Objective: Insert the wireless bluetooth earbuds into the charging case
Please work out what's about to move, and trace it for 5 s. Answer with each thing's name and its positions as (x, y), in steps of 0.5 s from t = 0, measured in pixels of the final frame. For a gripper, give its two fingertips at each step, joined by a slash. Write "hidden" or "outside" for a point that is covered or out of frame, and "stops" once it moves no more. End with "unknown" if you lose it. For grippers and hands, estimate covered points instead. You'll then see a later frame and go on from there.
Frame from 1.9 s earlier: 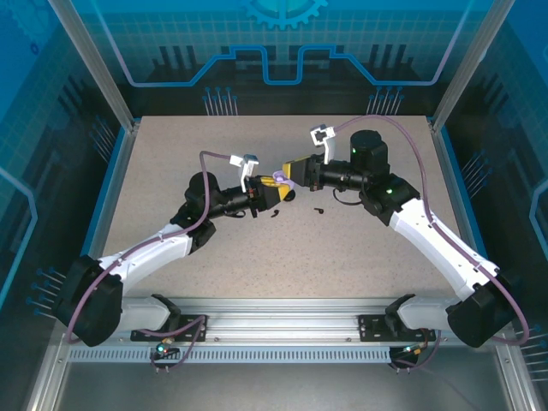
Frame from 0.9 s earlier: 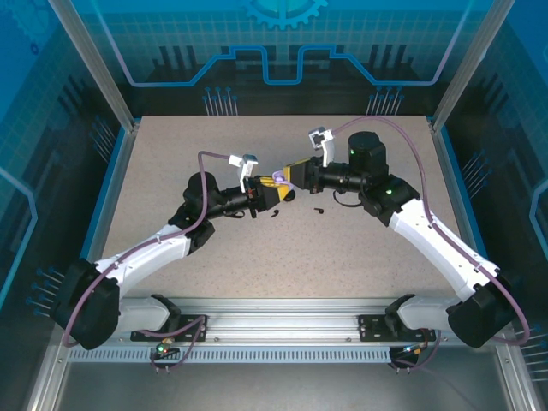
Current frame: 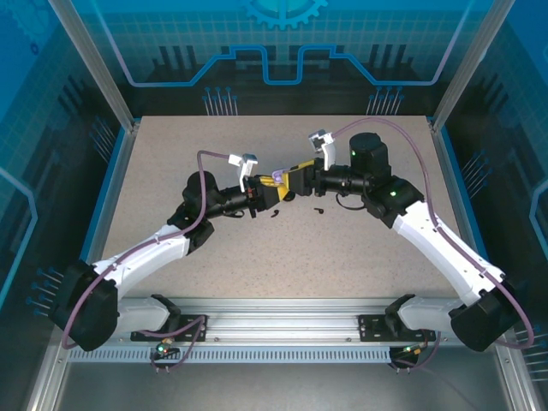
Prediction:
purple charging case: (282, 180) (282, 186) (285, 191) (289, 194) (289, 194) (264, 178) hidden hidden (251, 193) stops
robot's left gripper: (285, 184)/(287, 187) (283, 190)/(285, 194) (285, 197)/(287, 202) (290, 196)/(291, 201) (290, 196)/(292, 200) (263, 182)/(267, 183) (255, 186)/(260, 186) (252, 191)/(256, 190) (245, 198)/(255, 195) (235, 197)/(252, 193) (252, 184)/(266, 179)
robot's right gripper: (284, 177)/(292, 171) (302, 166)/(314, 163) (292, 180)/(303, 177) (290, 181)/(300, 177) (292, 178)/(303, 174) (305, 179)/(320, 176) (308, 180)/(323, 177) (310, 181)/(324, 178) (310, 183)/(325, 180) (311, 183)/(327, 180) (300, 192)/(312, 192)

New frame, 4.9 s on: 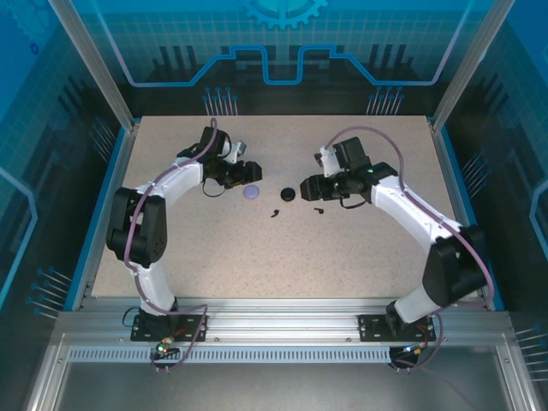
robot's left gripper: (246, 183)/(261, 178) (271, 179)/(280, 175) (281, 180)/(287, 176) (283, 187)/(289, 183) (281, 195)/(287, 191) (282, 200)/(289, 196) (280, 195)/(289, 191) (278, 194)/(287, 189) (278, 196)/(286, 191) stops
robot's right gripper: (302, 192)/(316, 191) (296, 195)/(305, 196) (295, 202)/(300, 203) (296, 200)/(301, 201) (297, 199)/(302, 199) (298, 197)/(303, 198) (299, 196)/(306, 197) (295, 194)/(302, 196) (294, 198)/(300, 200) stops

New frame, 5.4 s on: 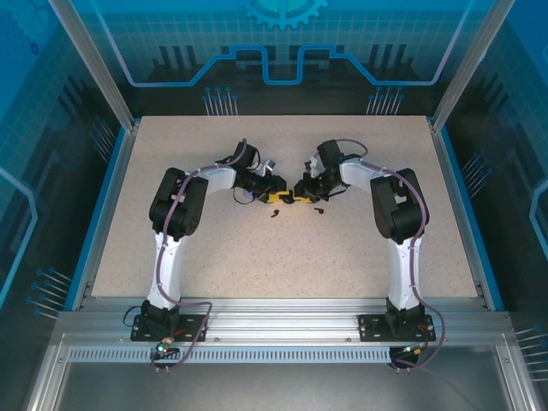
black charging case: (288, 197) (288, 196) (288, 189) (288, 176) (289, 165) (296, 174) (296, 177) (296, 176) (296, 172) stops
robot's left gripper: (283, 198)/(289, 194) (283, 198)/(289, 194) (286, 198)/(289, 195) (285, 171)/(288, 169) (285, 163)/(288, 165) (293, 172)/(294, 175) (295, 175)/(296, 179) (294, 171)/(296, 178) (294, 171)/(295, 177) (298, 175)/(299, 181) (299, 175)/(299, 179)
robot's right gripper: (294, 198)/(297, 200) (294, 198)/(297, 199) (295, 198)/(299, 199) (310, 169)/(316, 171) (308, 169)/(312, 167) (302, 177)/(303, 173) (300, 180)/(300, 178) (300, 178)/(300, 177) (302, 175)/(302, 173) stops

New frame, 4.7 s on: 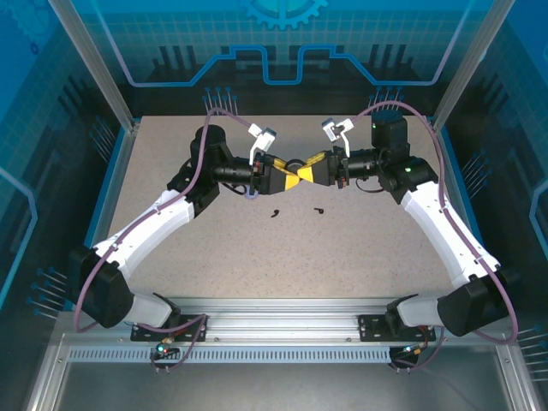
black charging case: (295, 170) (295, 170) (296, 171) (296, 171) (295, 171) (295, 172) (295, 176) (295, 181) (295, 186) (295, 189) (295, 191)
robot's left gripper: (299, 175)/(299, 180) (299, 175)/(299, 179) (295, 170)/(295, 175) (295, 170)/(295, 175) (296, 171)/(296, 176) (296, 173)/(296, 176) (295, 176)/(295, 180) (296, 179)/(296, 185) (297, 187)/(296, 192) stops
robot's right gripper: (300, 172)/(301, 170) (301, 172)/(301, 170) (301, 174)/(302, 172) (301, 173)/(302, 171) (300, 174)/(300, 171) (299, 174)/(300, 171) (306, 175)/(311, 164) (306, 190)/(309, 175) (300, 188)/(303, 174) (299, 189)/(303, 175) (299, 185)/(305, 172)

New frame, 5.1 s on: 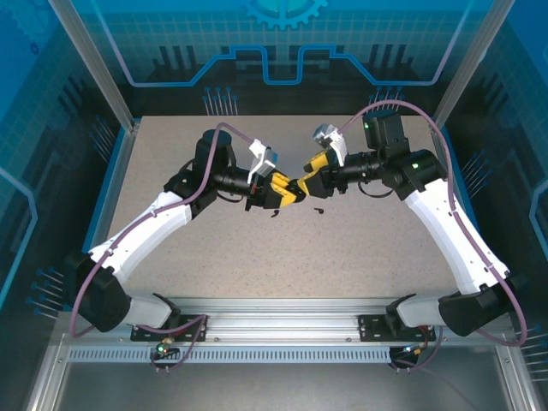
robot's right gripper: (300, 183)/(306, 170) (302, 174)/(311, 162) (316, 167)/(327, 160) (309, 185)/(315, 170) (302, 189)/(308, 175) (302, 186)/(309, 172) (303, 180)/(312, 167) (303, 180)/(312, 167) (303, 180)/(312, 166) (304, 182)/(312, 168) (303, 186)/(308, 176)

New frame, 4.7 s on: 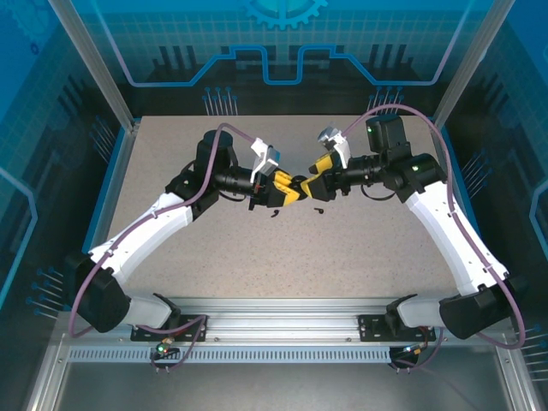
robot's right gripper: (303, 186)/(311, 171) (303, 185)/(305, 179) (304, 182)/(305, 180) (306, 179)/(307, 177) (307, 176)/(307, 175) (307, 175)/(308, 175) (310, 174)/(310, 174) (311, 175)/(311, 175) (311, 175)/(311, 175) (310, 183)/(313, 173) (310, 191)/(314, 177)

